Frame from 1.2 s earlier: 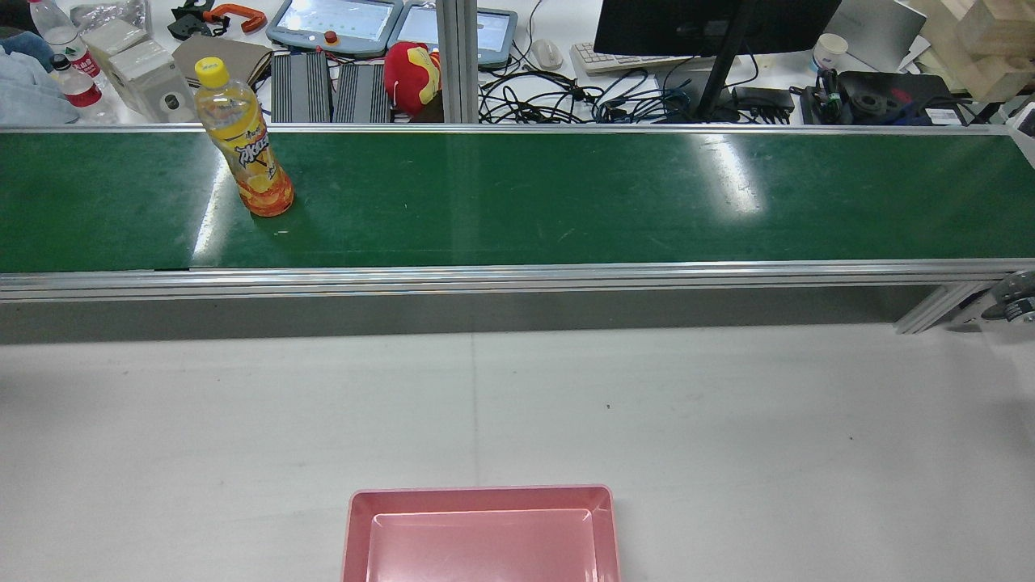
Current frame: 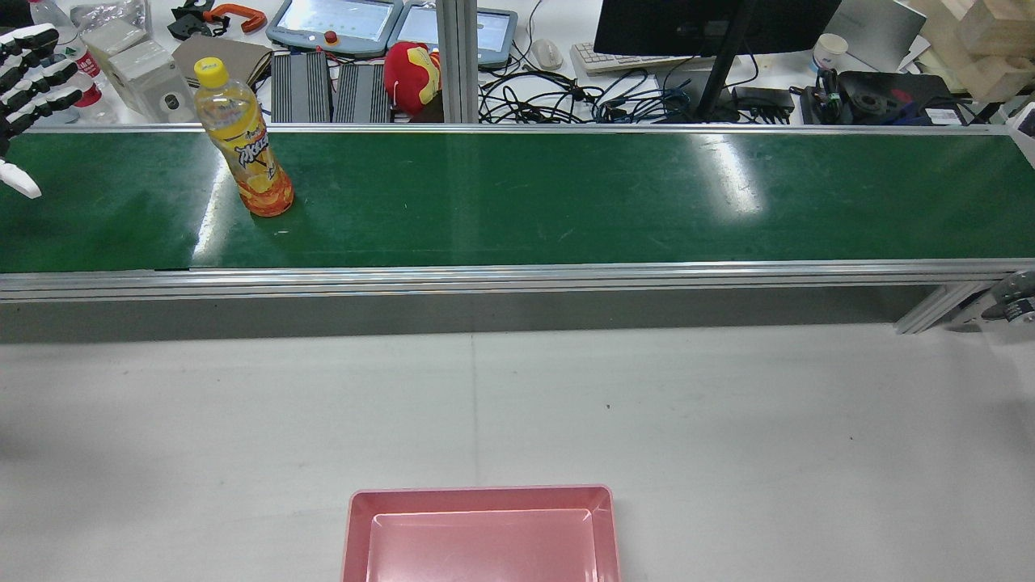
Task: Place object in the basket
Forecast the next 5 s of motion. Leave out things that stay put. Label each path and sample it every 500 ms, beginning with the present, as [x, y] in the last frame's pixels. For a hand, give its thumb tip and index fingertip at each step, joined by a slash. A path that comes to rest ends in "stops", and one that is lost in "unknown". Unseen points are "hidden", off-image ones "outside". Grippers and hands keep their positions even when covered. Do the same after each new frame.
yellow-capped iced tea bottle: [244, 141] [244, 141] [244, 141] [244, 141] [244, 141] [243, 142] [237, 143] [297, 244] [379, 377] [447, 494] [471, 563]
five-fingered robot hand: [37, 194]/[57, 34] [128, 201]/[144, 49] [201, 204]/[218, 59] [224, 193]/[245, 57] [247, 177]/[266, 56] [262, 148]/[287, 94] [257, 155]/[276, 131] [305, 269]/[338, 236] [373, 414]/[430, 365] [424, 534]/[506, 479] [425, 580]/[539, 548]

